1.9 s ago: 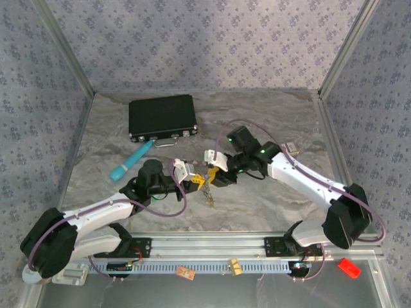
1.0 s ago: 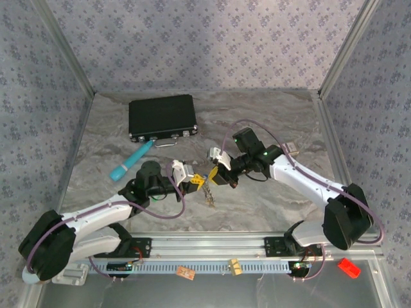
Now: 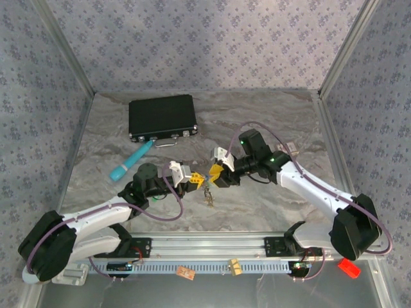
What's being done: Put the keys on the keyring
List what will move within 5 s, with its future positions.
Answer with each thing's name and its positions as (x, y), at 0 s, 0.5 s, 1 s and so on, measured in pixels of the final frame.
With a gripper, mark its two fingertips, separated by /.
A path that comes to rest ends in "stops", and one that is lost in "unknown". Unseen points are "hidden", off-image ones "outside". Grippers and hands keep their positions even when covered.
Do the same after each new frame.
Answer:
robot's right gripper: (210, 181)/(210, 174) (205, 179)/(205, 177) (206, 180)/(206, 180) (205, 182)/(205, 181) (207, 183)/(207, 177) (209, 181)/(210, 179) (210, 180)/(210, 180) (207, 185)/(207, 180) (207, 182)/(207, 176) (205, 180)/(205, 180) (206, 180)/(206, 180)

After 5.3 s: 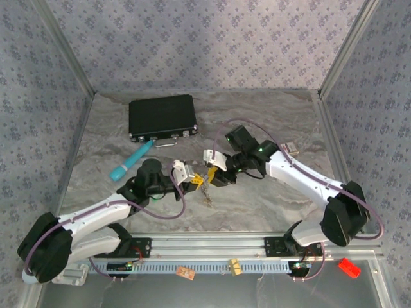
large metal keyring with tagged keys: (203, 183) (203, 183) (202, 183) (202, 184) (202, 185) (203, 185) (203, 185) (201, 184) (192, 179) (189, 180) (203, 188)
key with green tag: (209, 179) (208, 179) (207, 181) (208, 184) (208, 183) (207, 181) (208, 179) (208, 177) (198, 174) (190, 171) hidden
robot's left gripper: (203, 181)/(203, 181) (202, 180)/(202, 180) (203, 180)/(203, 180) (203, 180)/(203, 180) (203, 181)/(203, 181) (203, 180)/(203, 180) (202, 181)/(202, 181) (199, 172)/(204, 186) (150, 151)/(172, 160) (136, 156)/(159, 157) (141, 157)/(163, 158)
robot's right gripper: (209, 182)/(209, 177) (208, 182)/(208, 178) (206, 181)/(206, 181) (212, 185)/(213, 178) (206, 188)/(208, 180) (209, 182)/(209, 182) (209, 179)/(209, 179) (213, 178)/(213, 178) (196, 173)/(196, 173) (208, 176)/(208, 176) (236, 188)/(236, 186)

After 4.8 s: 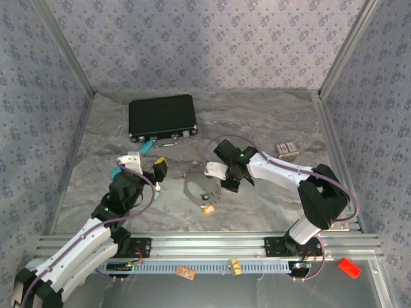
key with green tag: hidden hidden (232, 189) (232, 189) (232, 189) (232, 189) (232, 189) (232, 189) (229, 189) (226, 188) (222, 188)
robot's left gripper: (139, 158)/(162, 158) (142, 155)/(165, 156) (151, 151)/(173, 151) (167, 156)/(188, 160) (162, 152)/(184, 154) (162, 149)/(183, 153) (162, 149)/(183, 153) (162, 149)/(183, 153) (162, 149)/(182, 153) (161, 149)/(182, 153) (159, 147)/(179, 152)
robot's right gripper: (225, 184)/(226, 184) (241, 191)/(242, 185) (232, 164)/(237, 162) (228, 161)/(233, 161) (222, 151)/(226, 147) (218, 165)/(217, 160) (220, 175)/(219, 169) (219, 178)/(217, 173) (217, 178)/(215, 174) (214, 179)/(214, 179) (212, 177)/(212, 177)

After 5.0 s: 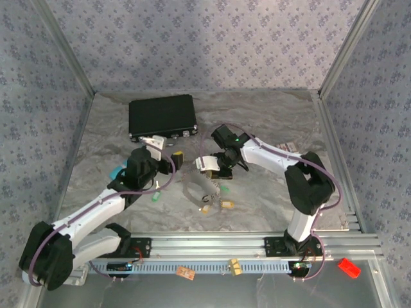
key with green tag: (222, 188) (217, 186) (212, 184) hidden hidden hidden hidden hidden hidden hidden hidden
robot's left gripper: (159, 147)/(180, 153) (189, 174)/(194, 182) (193, 173)/(197, 181) (195, 177)/(197, 180) (197, 178)/(197, 178) (197, 179)/(197, 179) (197, 180)/(197, 180) (197, 179)/(198, 181) (197, 180)/(197, 180) (198, 181)/(198, 181) (195, 177)/(198, 183)
robot's right gripper: (211, 177)/(211, 176) (208, 174)/(208, 174) (203, 177)/(203, 176) (200, 179)/(200, 179) (199, 178)/(199, 177) (205, 177)/(205, 171) (201, 180)/(201, 175) (200, 179)/(200, 179) stops

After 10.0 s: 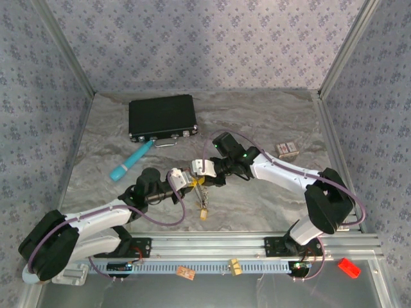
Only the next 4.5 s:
large metal keyring with tagged keys: (199, 189) (199, 188) (199, 187) (186, 178) (165, 161) (150, 153) (140, 152) stops
key with green tag: hidden hidden hidden (192, 181) (177, 165) (160, 154) (148, 154) stops
robot's left gripper: (196, 182)/(196, 182) (196, 181)/(196, 182) (196, 181)/(196, 181) (187, 174)/(187, 174) (163, 154)/(163, 154) (130, 148)/(130, 148) (124, 147)/(124, 147) stops
robot's right gripper: (199, 182)/(199, 179) (199, 181)/(199, 181) (199, 182)/(198, 179) (208, 167)/(209, 160) (202, 167)/(205, 162) (172, 186)/(176, 182) (163, 181)/(168, 180) (159, 185)/(164, 184) (158, 187)/(162, 186) (159, 188)/(163, 188)

